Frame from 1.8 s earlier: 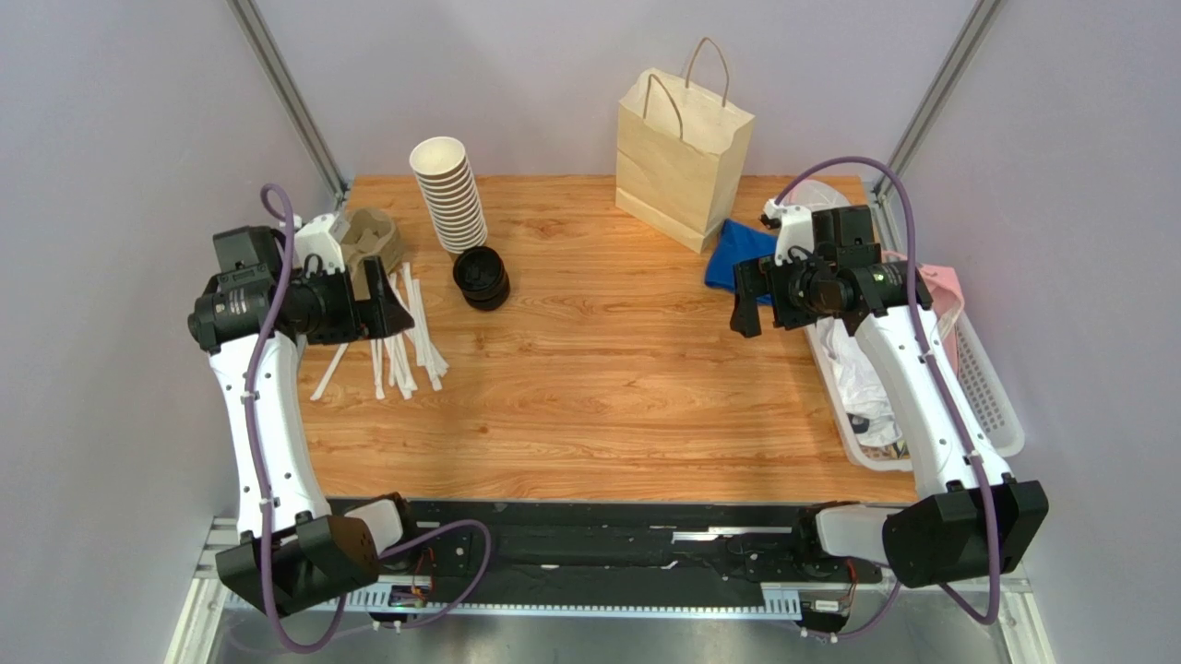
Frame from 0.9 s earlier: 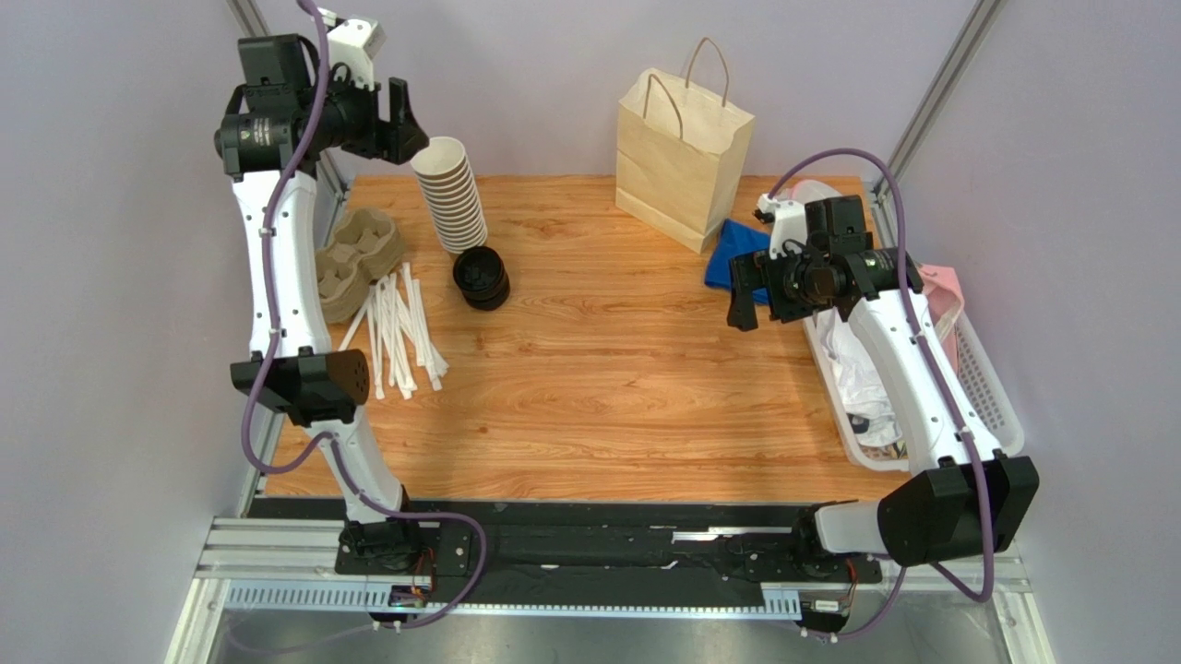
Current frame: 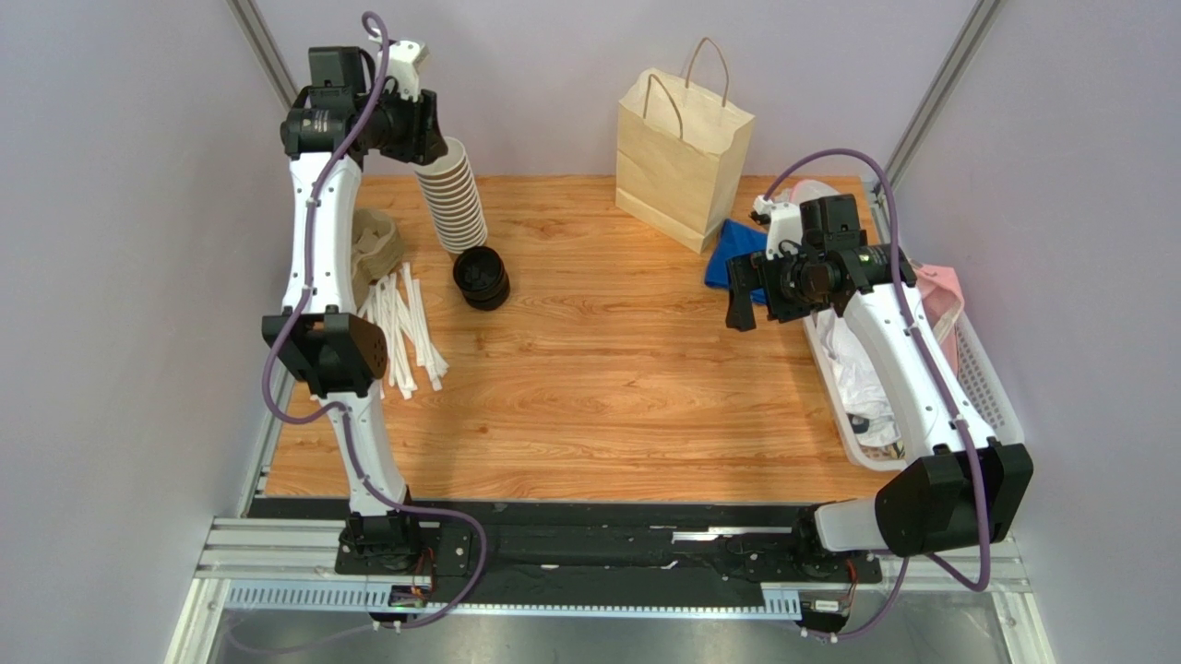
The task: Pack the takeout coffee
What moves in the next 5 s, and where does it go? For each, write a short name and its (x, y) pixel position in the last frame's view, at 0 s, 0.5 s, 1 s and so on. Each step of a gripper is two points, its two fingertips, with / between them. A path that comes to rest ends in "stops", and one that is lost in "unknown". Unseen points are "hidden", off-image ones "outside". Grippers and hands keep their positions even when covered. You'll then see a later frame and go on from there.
brown paper cup: (441, 172) (441, 172) (440, 172) (442, 169) (440, 160) (427, 137) (487, 174) (544, 214) hidden hidden hidden
robot's left gripper: (427, 142)/(449, 148) (442, 148)/(461, 154) (449, 155)/(462, 159) (460, 158)/(460, 158) (464, 155)/(464, 155) (451, 137)/(451, 137) (428, 67)/(428, 67) (587, 287)/(587, 287) (623, 337)/(623, 337) (638, 354)/(638, 354) (642, 365)/(646, 370)

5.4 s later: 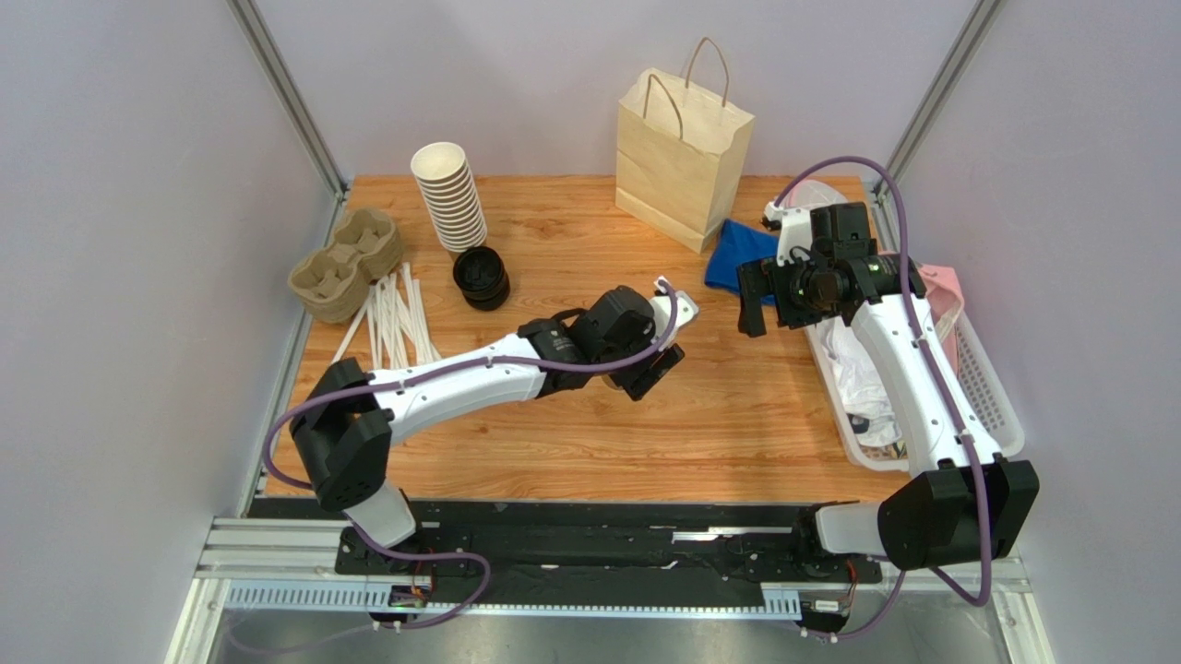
black cup lid: (478, 269) (478, 269) (478, 269) (478, 269) (478, 269) (478, 269) (478, 269) (478, 269) (477, 263) (485, 249) (534, 251)
robot's left gripper: (637, 351)/(659, 380) (524, 256)/(569, 288) (478, 269)/(516, 277) (496, 268)/(511, 270) (494, 260)/(508, 262) (492, 264)/(505, 266) (494, 267)/(503, 268) (496, 268)/(502, 269) (496, 268)/(496, 268) (503, 252)/(504, 252) (548, 279)/(548, 279)
robot's right gripper: (742, 327)/(793, 314) (753, 285)/(808, 268) (732, 290)/(782, 274) (728, 296)/(776, 281) (725, 297)/(773, 282) (724, 298)/(770, 284) (723, 299)/(770, 285) (723, 299)/(769, 285) (722, 299)/(768, 285) (723, 292)/(770, 276) (726, 294)/(767, 257)

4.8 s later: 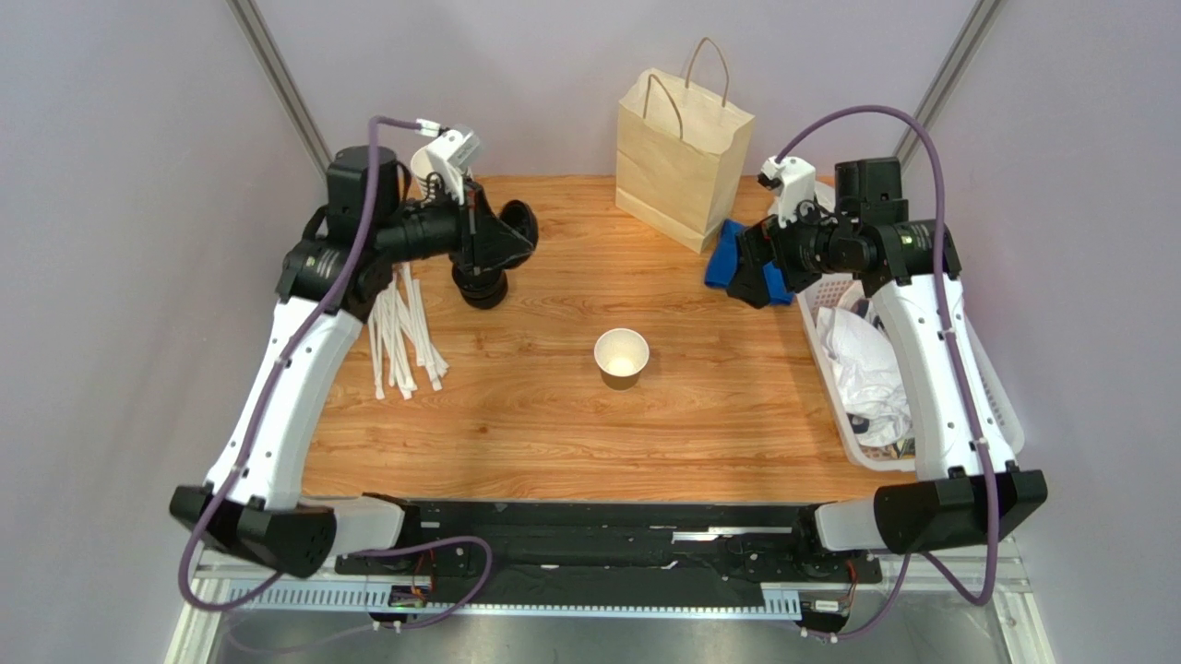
black cup lid: (515, 234) (559, 274) (556, 255) (558, 255) (559, 259) (561, 260) (561, 260) (564, 260) (589, 277) (619, 320) (615, 311)
robot's left gripper: (530, 244)/(531, 245) (550, 292)/(550, 292) (541, 281)/(541, 282) (544, 283)/(544, 284) (544, 286)/(544, 286) (545, 289)/(545, 289) (545, 289)/(545, 290) (555, 268)/(552, 300) (506, 273)/(535, 305) (489, 304)/(527, 328) (493, 318)/(531, 336)
robot's right gripper: (730, 290)/(774, 263) (706, 278)/(740, 230) (648, 268)/(658, 240) (599, 257)/(602, 235) (581, 259)/(581, 240) (579, 261)/(578, 250) (577, 252)/(577, 251) (580, 250)/(580, 250) (613, 265)/(613, 265) (641, 306)/(642, 305) (632, 295)/(633, 294)

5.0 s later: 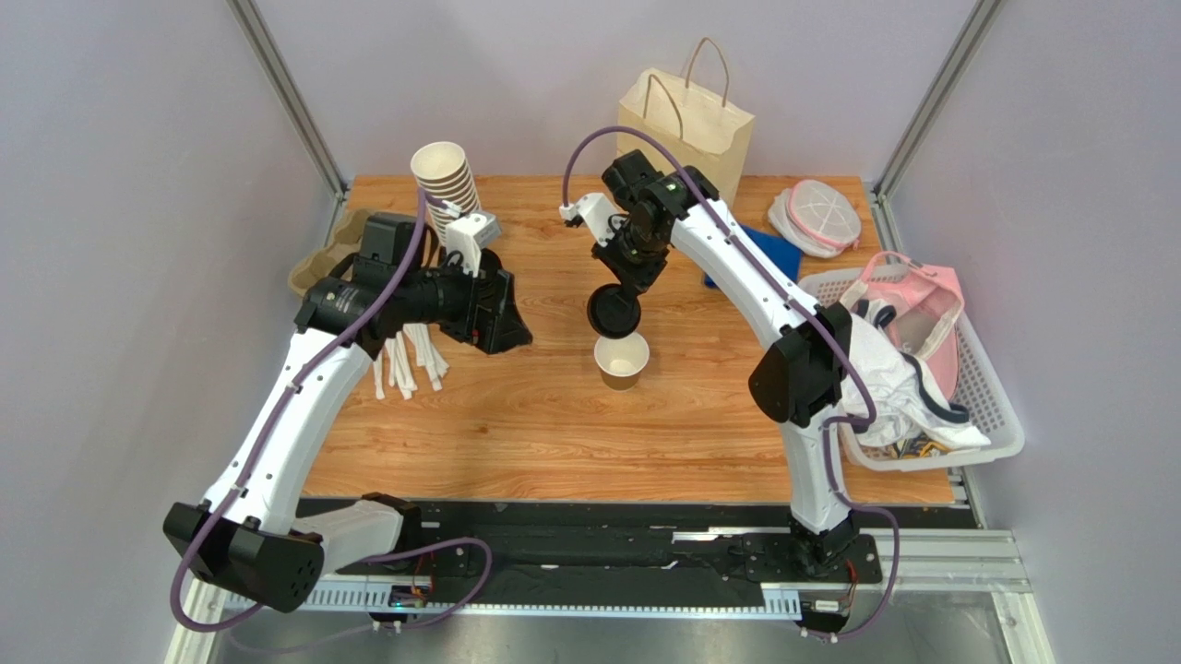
black cup lid: (614, 310) (619, 325) (621, 335) (622, 338) (626, 338) (626, 340) (622, 343) (624, 282) stops
robot's left gripper: (493, 318)/(531, 336) (506, 346)/(539, 356) (514, 339)/(545, 348) (518, 339)/(547, 348) (520, 339)/(549, 347) (521, 339)/(550, 347) (522, 339)/(550, 346) (523, 338)/(551, 346) (527, 317)/(556, 327) (531, 304)/(558, 321) (533, 302)/(559, 321)
robot's right gripper: (632, 295)/(633, 294) (637, 315)/(637, 315) (637, 312)/(638, 312) (641, 320)/(641, 319) (642, 321)/(642, 320) (642, 321)/(642, 321) (637, 327)/(640, 321) (631, 323)/(638, 310) (653, 274)/(676, 251) (634, 295)/(647, 270) (623, 300)/(629, 280)

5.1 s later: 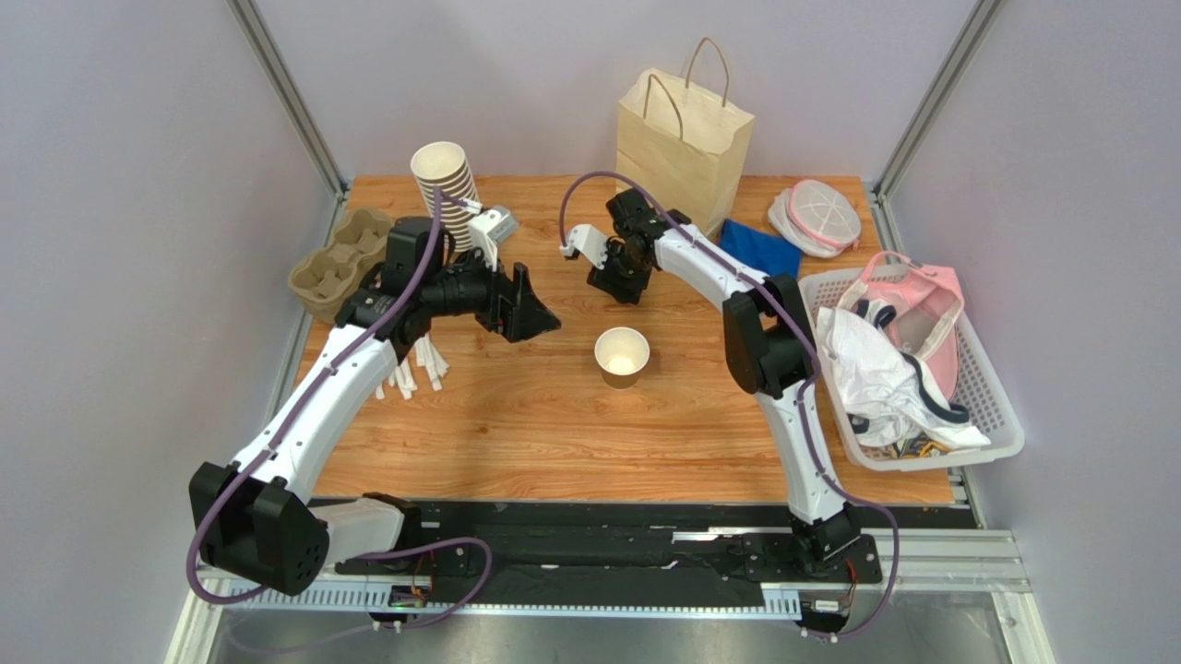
black cup lid: (624, 277) (624, 268) (645, 150) (614, 174) (600, 191) (596, 197) (601, 195) (590, 237) (609, 290) (612, 329) (619, 340)
robot's left gripper: (533, 302)/(559, 322) (527, 300)/(555, 321) (503, 253)/(537, 285) (538, 199)/(557, 227) (570, 193)/(586, 211) (591, 202)/(604, 215) (598, 208)/(598, 208) (582, 255)/(582, 255) (604, 309)/(604, 309) (611, 343)/(611, 343) (617, 349)/(617, 349)
robot's right gripper: (623, 300)/(628, 281) (622, 285)/(622, 285) (631, 158)/(631, 158) (616, 161)/(616, 161) (606, 176)/(606, 176) (599, 182)/(598, 182) (599, 181)/(599, 182) (633, 184)/(630, 203) (675, 233)/(704, 247) (664, 291)/(696, 305) (654, 327)/(677, 338)

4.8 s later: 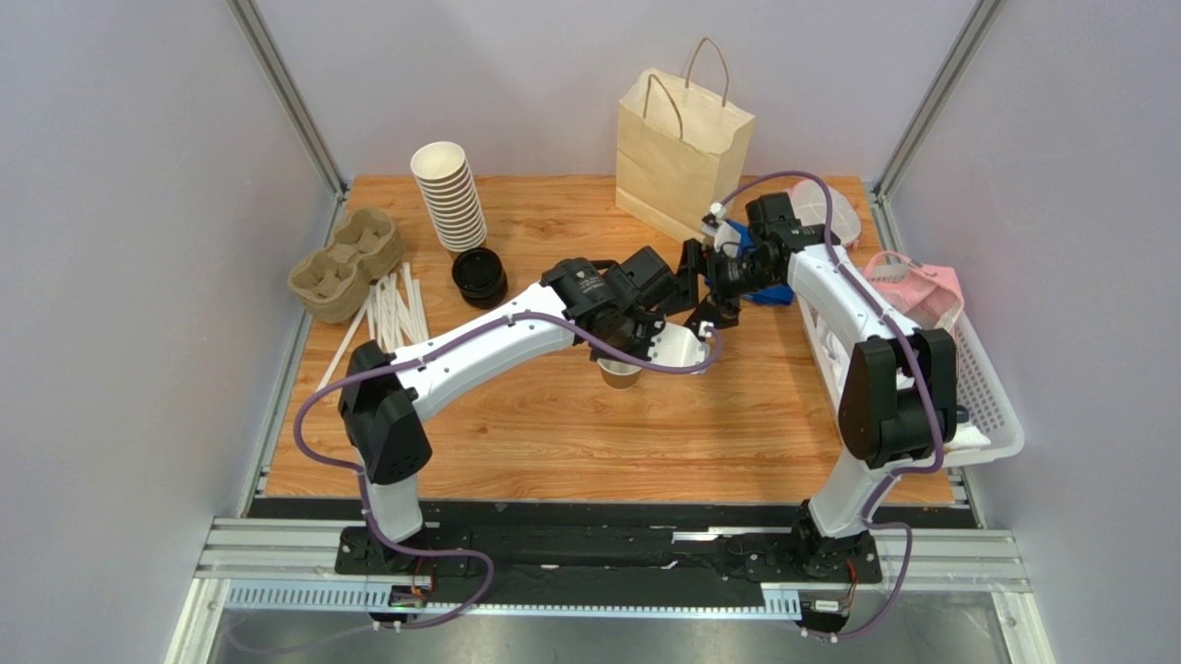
robot's left gripper: (619, 348)/(619, 348) (617, 354)/(617, 354) (616, 361)/(616, 361) (616, 364)/(616, 364) (616, 364)/(616, 364) (617, 365)/(617, 365) (618, 365)/(618, 365) (619, 365)/(618, 366) (623, 358)/(619, 371) (598, 318)/(602, 322) (624, 337)/(624, 337)
robot's right gripper: (656, 314)/(683, 328) (650, 333)/(669, 343) (651, 336)/(665, 344) (650, 335)/(656, 339) (645, 336)/(651, 340) (639, 342)/(644, 345) (634, 349)/(638, 352) stops

